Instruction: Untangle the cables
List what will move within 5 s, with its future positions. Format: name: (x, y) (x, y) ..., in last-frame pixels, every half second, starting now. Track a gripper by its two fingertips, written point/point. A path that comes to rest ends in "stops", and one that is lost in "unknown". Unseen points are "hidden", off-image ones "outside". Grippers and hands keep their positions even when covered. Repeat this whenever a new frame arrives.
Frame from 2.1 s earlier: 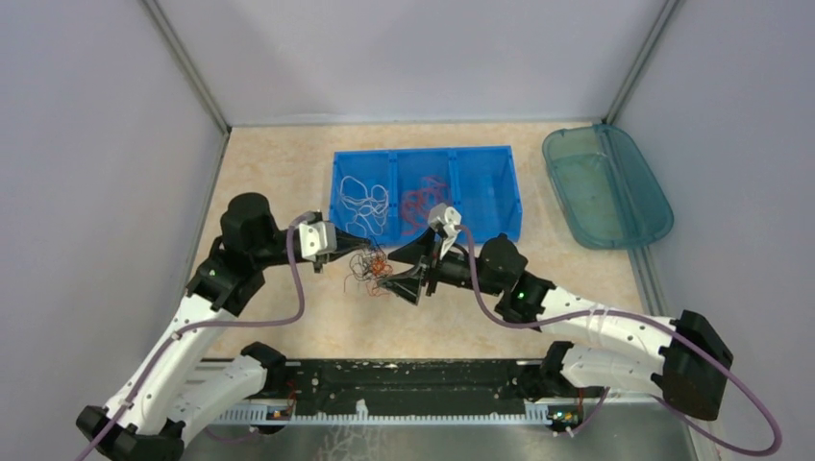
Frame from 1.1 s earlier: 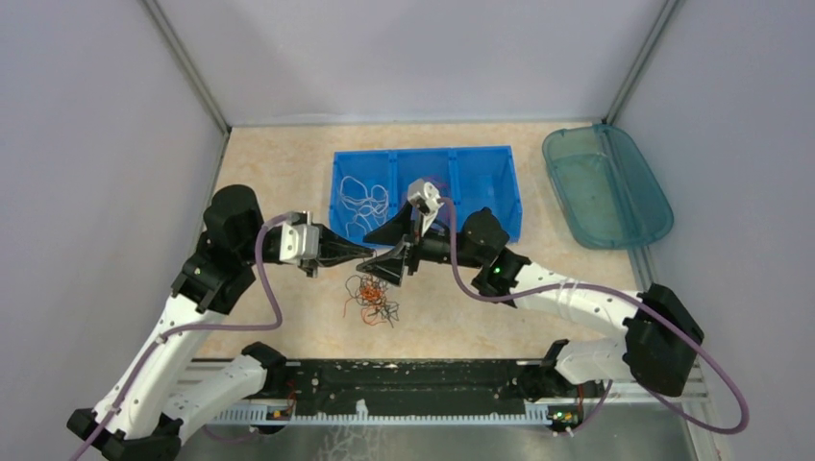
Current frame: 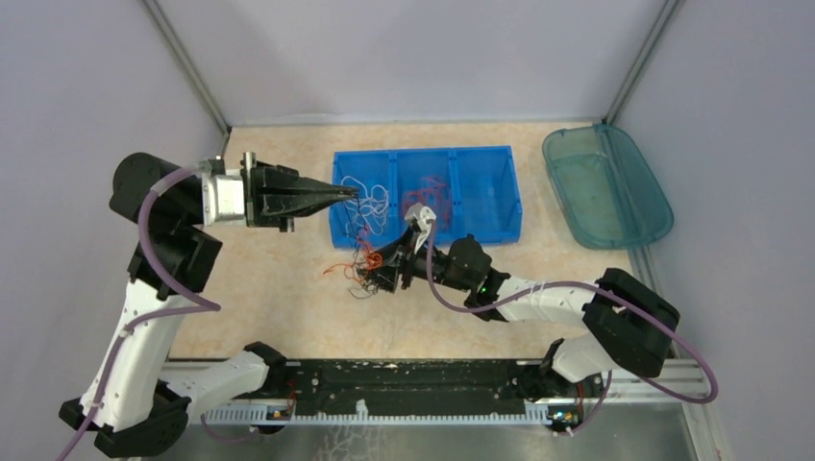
black cable: (362, 260) (369, 250) (384, 270) (386, 278) (379, 283) (365, 254) (346, 218) (278, 145) (262, 158) (302, 172) (330, 168)
orange cable: (362, 260) (358, 241) (352, 263) (363, 272) (367, 276) (371, 270) (380, 289) (408, 312) stops
black cable: (367, 279) (381, 268) (390, 284) (391, 288) (385, 292) (373, 277) (381, 275) (387, 283) (383, 285) (372, 297) (369, 295)
white cable: (367, 274) (382, 264) (385, 278) (385, 283) (381, 288) (375, 275) (383, 278) (391, 285) (389, 286) (376, 297) (374, 295)
robot's left gripper: (357, 191)/(357, 191) (347, 157)/(347, 157) (356, 181)/(356, 181) (362, 196)/(362, 196) (362, 198)/(362, 198) (346, 172)/(346, 172) (306, 117)/(306, 117) outside outside (245, 34)/(245, 34) (268, 38)/(268, 38)
robot's right gripper: (360, 270)/(367, 256) (379, 270)/(391, 255) (390, 261)/(406, 229) (361, 249)/(374, 213) (339, 234)/(351, 206) (353, 271)/(361, 258) (366, 275)/(372, 267) (372, 279)/(383, 268) (378, 281)/(396, 263) (379, 291)/(392, 263) (358, 273)/(363, 262)

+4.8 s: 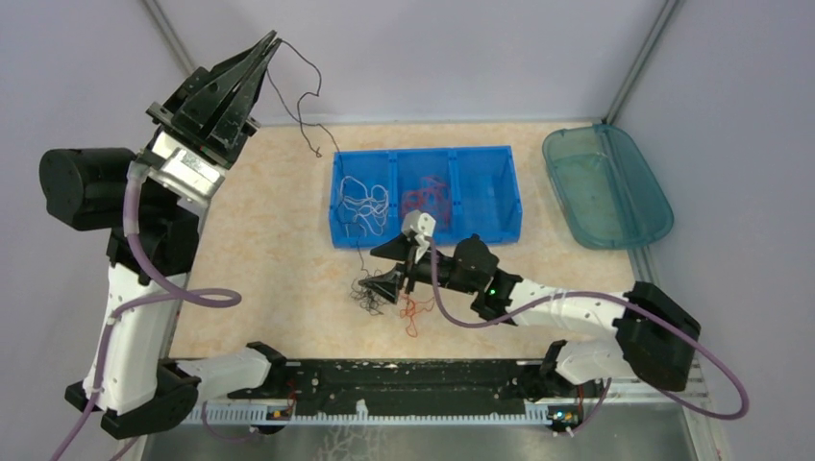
black cable: (331, 166) (329, 172) (346, 214) (364, 256) (373, 282) (365, 282) (358, 281) (340, 273) (303, 252) (267, 231) (279, 220)
orange cable: (413, 311) (411, 311) (412, 310) (413, 309) (412, 306) (405, 302) (399, 297) (398, 295) (408, 298) (417, 301) (419, 300)
black cable: (369, 294) (369, 295) (375, 296) (381, 296) (383, 295) (378, 292) (374, 288) (374, 288) (382, 296) (391, 303) (395, 307)
white cable: (374, 294) (374, 295) (380, 296) (385, 297) (387, 297) (383, 293) (379, 290) (380, 290) (387, 296) (395, 302) (399, 304)
robot's left gripper: (276, 34)/(276, 34) (272, 54)/(272, 54) (305, 103)/(305, 103) (363, 224)/(365, 229) (379, 242)/(381, 254) (384, 247)/(384, 247) (372, 215)/(372, 215) (369, 210)/(369, 210) (359, 192)/(359, 192) (280, 127)/(280, 127) (298, 112)/(298, 112)
robot's right gripper: (359, 280)/(369, 252) (351, 275)/(357, 258) (354, 252)/(355, 251) (376, 220)/(376, 219) (370, 223)/(370, 222) (360, 230)/(363, 220) (381, 261)/(391, 228) (354, 258)/(359, 242) (360, 260)/(364, 252) (381, 277)/(386, 270) (363, 248)/(381, 218)

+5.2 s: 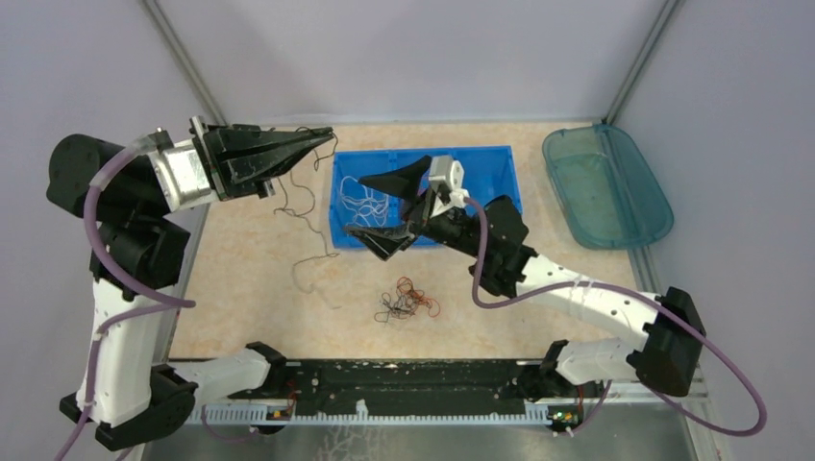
black cable: (306, 219) (308, 194) (309, 194) (310, 194) (312, 194) (316, 203) (317, 225) (335, 210) (425, 162) (490, 159) (507, 173)
robot's left gripper: (330, 130)/(330, 130) (326, 135)/(326, 135) (332, 141)/(332, 141) (331, 140)/(331, 140) (331, 140)/(331, 140) (334, 140)/(334, 140) (337, 142)/(337, 142) (346, 149)/(346, 149) (418, 170)/(419, 188) (481, 161)/(482, 175) (484, 173)/(488, 195)
robot's right gripper: (342, 226)/(357, 180) (322, 223)/(323, 221) (317, 234)/(325, 206) (323, 260)/(324, 232) (324, 248)/(328, 221) (328, 242)/(338, 216) (335, 248)/(343, 219) (329, 227)/(329, 227) (423, 155)/(424, 155) (516, 135)/(516, 135) (538, 135)/(538, 135)

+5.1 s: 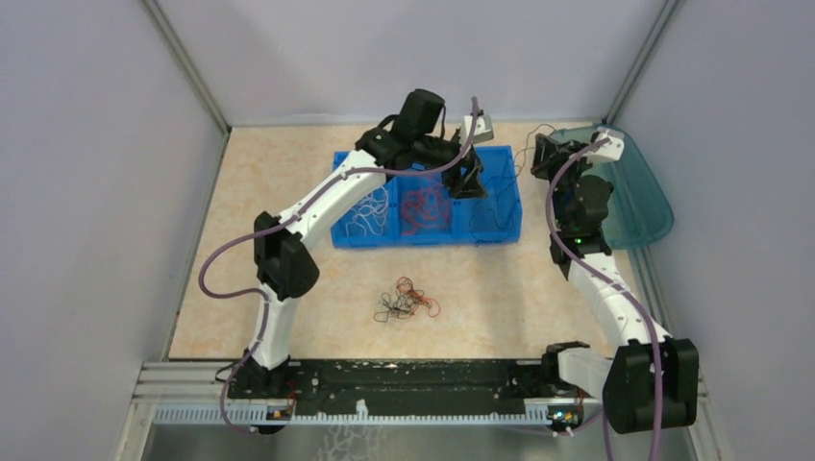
black cable: (509, 176) (498, 171) (490, 175) (490, 187) (487, 194) (487, 200) (491, 200) (486, 202) stops
robot's left gripper: (483, 171)/(487, 195) (406, 126)/(418, 160) (361, 132)/(379, 164) (352, 131)/(373, 165) stops
robot's right gripper: (540, 134)/(541, 134) (531, 101)/(531, 102) (508, 109)/(508, 109) (545, 114)/(545, 114) (498, 126)/(499, 126) (474, 149)/(475, 149) (465, 190)/(466, 190) (455, 192)/(471, 192) (479, 149)/(502, 150) (506, 180)/(524, 186) (508, 183)/(523, 192)

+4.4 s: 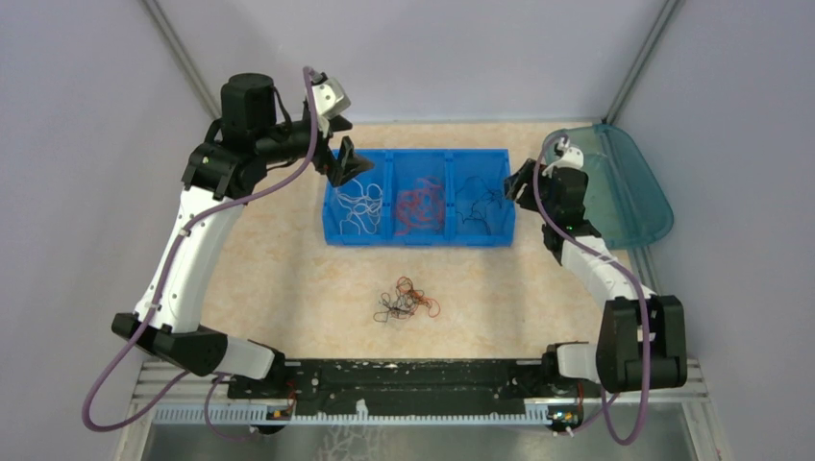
black cable: (395, 307) (395, 307) (395, 307) (395, 307) (395, 307) (395, 307) (395, 307) (395, 307) (398, 309) (407, 311) (415, 312)
robot's left gripper: (351, 127)/(372, 162) (350, 127)/(371, 163) (350, 126)/(371, 162) (350, 126)/(371, 162) (349, 126)/(371, 162) (348, 132)/(369, 168) (349, 190)/(364, 224) (330, 210)/(346, 243) (340, 252)/(344, 288) (382, 289)/(373, 318) (385, 284)/(378, 313)
robot's right gripper: (505, 180)/(525, 186) (508, 183)/(524, 191) (514, 183)/(518, 185) (510, 161)/(510, 161) (465, 184)/(469, 185) (459, 162)/(491, 163) (423, 247)/(451, 231) (388, 306)/(402, 287) (396, 291)/(396, 291) (410, 295)/(411, 294) (415, 292)/(415, 292)

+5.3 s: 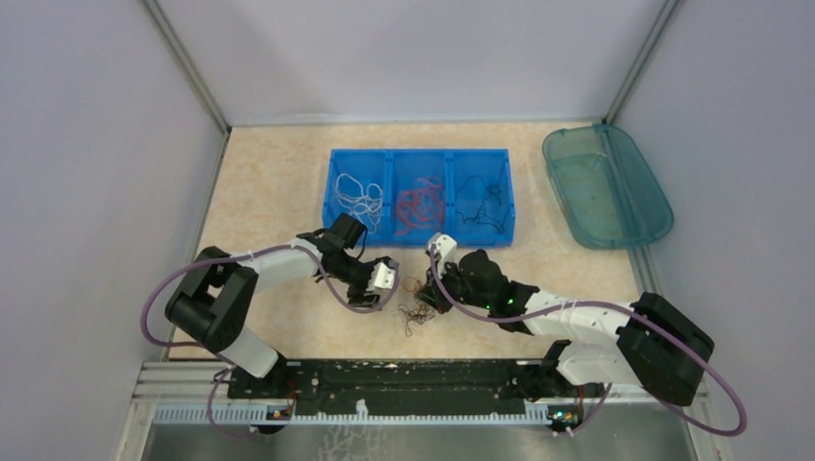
orange cable: (420, 295) (420, 297) (419, 293) (413, 293) (398, 298) (384, 302) (386, 271) (391, 300) (379, 305) (374, 309) (369, 312)
black cable: (416, 313) (418, 312) (416, 304) (409, 297) (395, 292) (381, 287) (378, 266) (393, 279) (385, 282) (380, 287) (376, 292)
white cable: (415, 308) (415, 307) (413, 296) (405, 285) (391, 274) (377, 263) (376, 247) (388, 261) (367, 232) (345, 197) (324, 157)
robot's left gripper: (389, 287)/(382, 309) (390, 305)/(383, 319) (387, 304)/(387, 304) (377, 219)/(377, 219) (369, 208)/(369, 208) (371, 194)/(371, 194) (372, 192)/(372, 192) (374, 190)/(374, 190) (365, 149)/(365, 149) (332, 75)/(332, 75) outside
robot's right gripper: (415, 293)/(416, 293) (417, 291)/(417, 290) (418, 287)/(419, 287) (414, 285)/(435, 265) (358, 236)/(379, 204) (356, 242)/(374, 218) (393, 226)/(415, 199) (353, 233)/(362, 212) (354, 264)/(360, 254) (360, 279)/(368, 266) (363, 281)/(370, 271)

